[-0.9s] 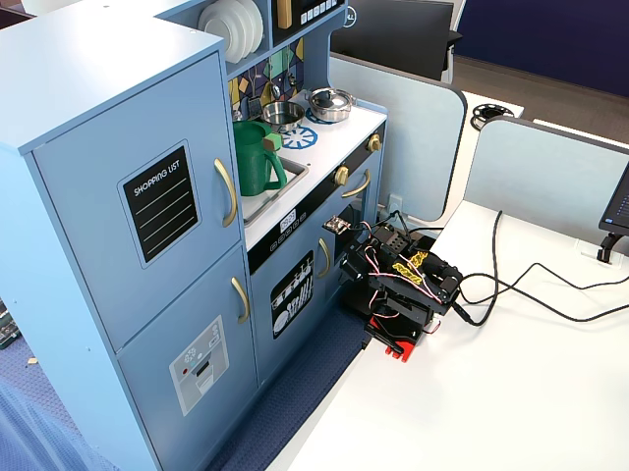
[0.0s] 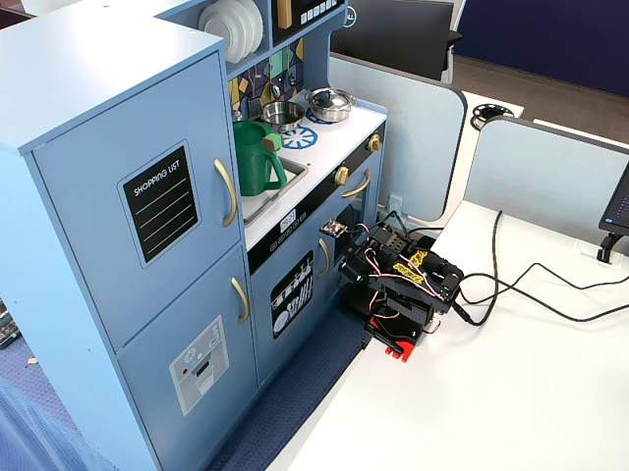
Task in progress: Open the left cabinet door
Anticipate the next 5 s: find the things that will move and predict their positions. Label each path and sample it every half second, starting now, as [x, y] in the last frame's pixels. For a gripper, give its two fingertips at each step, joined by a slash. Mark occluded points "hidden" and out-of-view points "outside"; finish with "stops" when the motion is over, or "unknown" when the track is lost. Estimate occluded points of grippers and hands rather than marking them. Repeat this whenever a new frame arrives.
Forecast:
blue cabinet door with shopping list panel: [154, 196] [154, 196] [154, 196] [154, 196] [156, 197] [162, 200] [167, 203] [170, 204] [183, 217] [192, 243] [192, 243]
black robot gripper: [337, 282]/[340, 286] [296, 246]/[293, 254] [268, 216]/[266, 230] [245, 195]/[243, 213] [241, 190]/[239, 207] [255, 185]/[253, 203] [268, 181]/[266, 198] [272, 174]/[269, 189] [263, 207]/[262, 224] [282, 236]/[282, 251] [300, 251]/[301, 262]

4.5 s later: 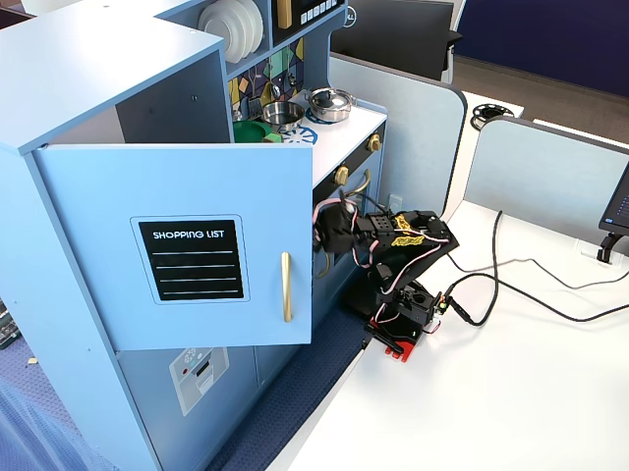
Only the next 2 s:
black robot gripper: [282, 236]/[282, 251] [300, 251]/[301, 262] [319, 266]/[321, 273] [337, 281]/[340, 285] [337, 281]/[340, 285]

